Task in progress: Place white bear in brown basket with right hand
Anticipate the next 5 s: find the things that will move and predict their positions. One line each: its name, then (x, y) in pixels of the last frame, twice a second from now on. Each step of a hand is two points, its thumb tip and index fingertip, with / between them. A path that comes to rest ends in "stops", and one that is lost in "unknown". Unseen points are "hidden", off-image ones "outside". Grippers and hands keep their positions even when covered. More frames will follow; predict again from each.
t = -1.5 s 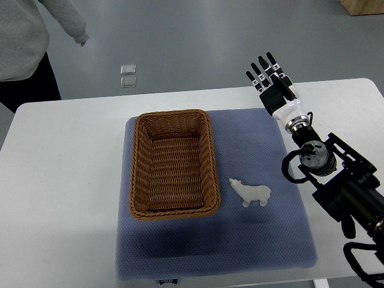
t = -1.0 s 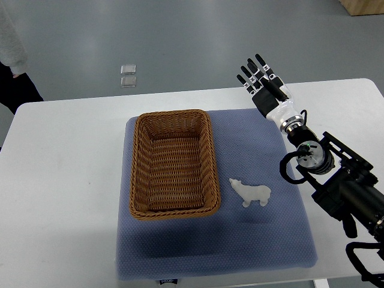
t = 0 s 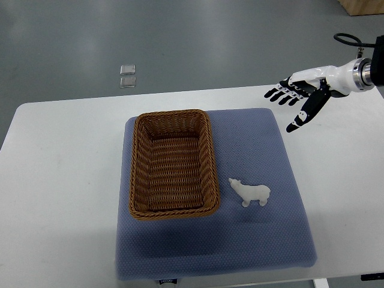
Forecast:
white toy bear: (251, 193) (251, 193) (251, 193) (251, 193) (251, 193) (251, 193) (251, 193) (252, 190) (255, 167) (246, 107) (196, 109)
black and white robot hand: (288, 130)/(265, 97) (284, 152)/(254, 115) (269, 176)/(241, 140) (260, 188)/(236, 152) (256, 199)/(235, 165) (251, 204)/(233, 174) (249, 204)/(235, 178) (249, 198)/(240, 176) (250, 173)/(245, 154) (243, 113)/(238, 93) (193, 116)/(187, 96)

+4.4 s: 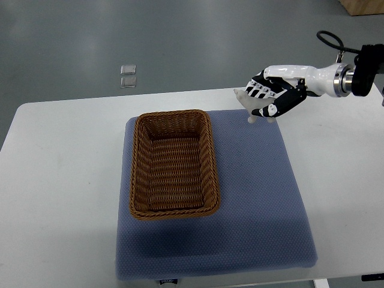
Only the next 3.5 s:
white toy bear: (256, 106) (206, 108) (172, 124) (164, 148) (163, 152) (162, 156) stops
black and white robot hand: (253, 113)/(248, 92) (203, 115)/(197, 96) (168, 131)/(162, 113) (162, 151)/(154, 131) (165, 146)/(155, 121) (169, 142)/(155, 112) (198, 88)/(198, 57) (256, 66)/(255, 47)

